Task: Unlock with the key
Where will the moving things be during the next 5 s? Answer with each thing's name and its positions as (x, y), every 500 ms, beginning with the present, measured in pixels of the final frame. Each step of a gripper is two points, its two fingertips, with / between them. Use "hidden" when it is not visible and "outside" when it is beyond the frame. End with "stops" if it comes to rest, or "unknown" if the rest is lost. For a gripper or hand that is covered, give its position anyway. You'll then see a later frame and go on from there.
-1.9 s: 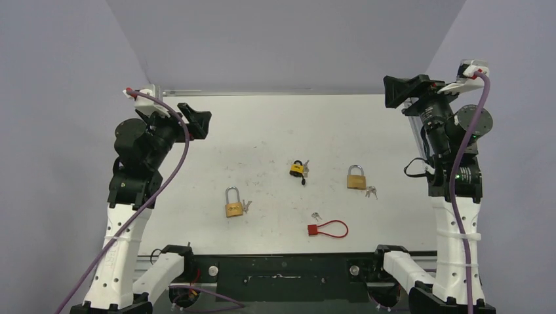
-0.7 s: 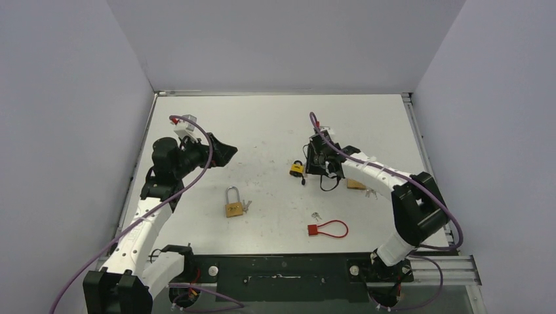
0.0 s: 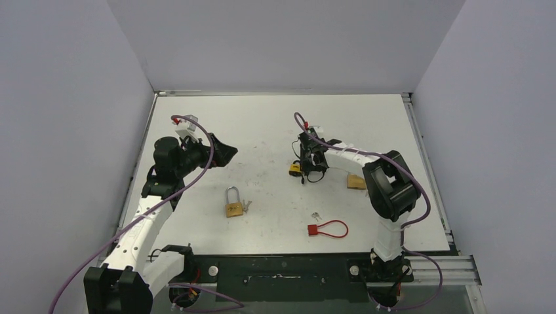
small silver keys on a ring: hidden hidden (304, 163) (307, 163) (309, 163) (310, 161) (312, 157) (304, 165) hidden (297, 173) (292, 179)
robot's left gripper: (217, 149)/(236, 149) (217, 149)/(236, 149) (217, 149)/(236, 149) (217, 149)/(236, 149) (217, 149)/(236, 149) (219, 150)/(238, 149) (255, 167)/(272, 167) (279, 175)/(293, 174) (291, 172)/(297, 171) (293, 172)/(294, 172) (290, 179)/(291, 180)
robot's right gripper: (304, 169)/(311, 169) (300, 163)/(310, 162) (302, 159)/(307, 158) (308, 160)/(317, 160) (304, 160)/(315, 159) (307, 160)/(312, 160) (310, 154)/(314, 156) (302, 159)/(305, 163) (289, 163)/(291, 166) (289, 156)/(299, 169) (291, 162)/(299, 151)

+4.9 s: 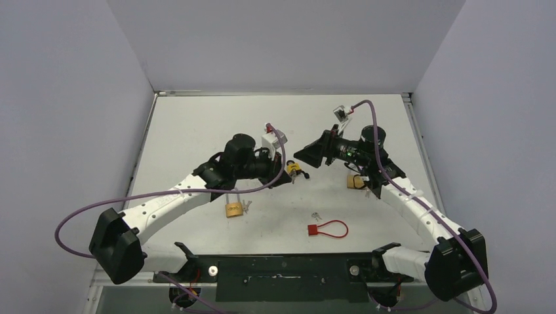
yellow padlock with black shackle: (294, 169) (294, 169) (294, 169) (294, 169) (294, 169) (294, 169) (294, 169) (294, 169) (292, 170) (278, 173) (273, 176)
small silver keys on a ring: (293, 177) (287, 190) (283, 199) (283, 201) (287, 182) (300, 165) (316, 175) (316, 179) (317, 181) (318, 182) (314, 185)
robot's left gripper: (290, 178)/(291, 179) (280, 195)/(280, 197) (278, 199)/(278, 200) (277, 200)/(277, 201) (255, 157)/(270, 175) (253, 151)/(274, 153) (267, 165)/(291, 163) (277, 170)/(299, 165) (282, 167)/(297, 166) (272, 172)/(283, 171) (268, 175)/(279, 173)
robot's right gripper: (294, 155)/(303, 149) (286, 189)/(286, 174) (282, 196)/(282, 185) (280, 195)/(280, 194) (287, 178)/(287, 177) (301, 161)/(302, 161) (317, 170)/(318, 170) (317, 175)/(318, 175) (319, 178)/(320, 178) (319, 179)/(321, 178) (315, 181)/(316, 180)

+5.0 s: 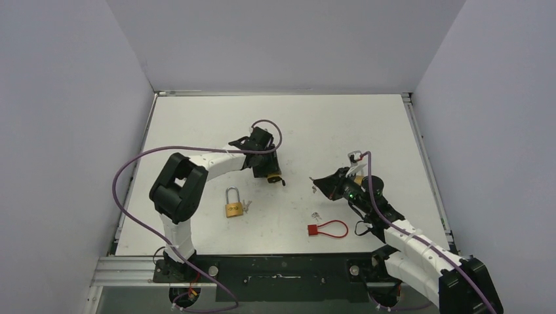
yellow padlock with black shackle: (273, 176) (270, 164) (269, 157) (270, 156) (270, 155) (267, 153) (264, 151) (262, 153) (261, 155) (258, 157) (254, 159)
small silver keys on a ring: (314, 185) (293, 193) (277, 178) (278, 174) (279, 170) (276, 166) (272, 163) (271, 164) (270, 167) (267, 167) (263, 167)
robot's left gripper: (268, 175)/(279, 173) (266, 164)/(276, 158) (267, 158)/(274, 150) (268, 156)/(274, 147) (268, 156)/(275, 147) (268, 156)/(275, 147) (264, 153)/(269, 144) (259, 153)/(264, 143) (260, 157)/(264, 147) (258, 158)/(261, 147) (254, 160)/(257, 150)
robot's right gripper: (314, 181)/(315, 181) (294, 189)/(295, 188) (277, 173)/(279, 173) (279, 170)/(280, 169) (279, 166)/(280, 165) (277, 163)/(279, 163) (273, 158)/(275, 158) (270, 156)/(271, 156) (269, 160)/(270, 160) (265, 159)/(267, 159) (261, 158)/(263, 158)

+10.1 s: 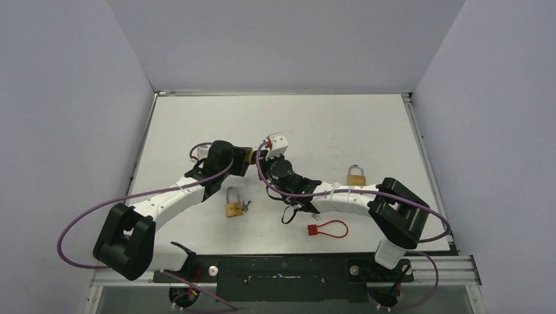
yellow padlock with black shackle: (248, 157) (257, 164) (258, 161) (260, 171) (259, 173) (259, 173) (259, 173) (259, 173) hidden (259, 173) (259, 173)
small silver keys on a ring: hidden (267, 173) (285, 185) (293, 189) (292, 187) (291, 185) (290, 182) (291, 177) stops
robot's left gripper: (250, 161)/(252, 150) (255, 168)/(258, 157) (253, 163)/(260, 154) (253, 171)/(264, 166) (250, 174)/(263, 169) (247, 168)/(268, 159) (273, 155)/(285, 153) (284, 167)/(285, 169) (287, 169)/(289, 171) (288, 166)/(288, 167) (288, 166)/(289, 166)
robot's right gripper: (257, 158)/(259, 157) (266, 168)/(268, 167) (284, 178)/(285, 177) (292, 183)/(293, 182) (292, 184)/(294, 184) (296, 184)/(298, 183) (292, 175)/(293, 174) (294, 169)/(294, 168) (292, 167)/(292, 166) stops

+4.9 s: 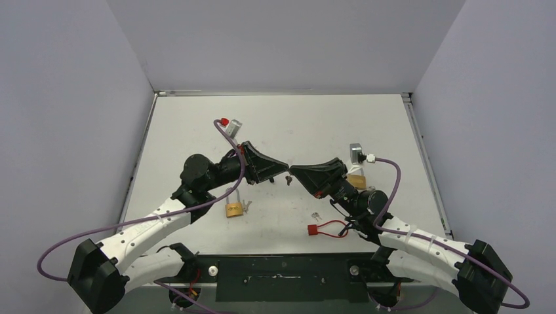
small silver keys on a ring: (288, 175) (287, 183) (284, 191) (281, 194) (280, 199) (280, 198) (281, 196) (282, 200) (283, 204) (285, 203) (278, 206)
robot's left gripper: (289, 165)/(289, 166) (286, 173)/(287, 174) (282, 185)/(282, 186) (280, 188)/(280, 189) (279, 190)/(279, 191) (278, 190)/(278, 191) (263, 162)/(279, 172) (242, 168)/(268, 167) (246, 170)/(264, 167) (249, 173)/(261, 171) (255, 178)/(266, 174)
robot's right gripper: (290, 167)/(291, 166) (292, 178)/(297, 164) (284, 198)/(288, 184) (280, 200)/(282, 188) (278, 196)/(279, 192) (278, 197)/(278, 195) (279, 192)/(280, 190) (283, 198)/(284, 197) stops

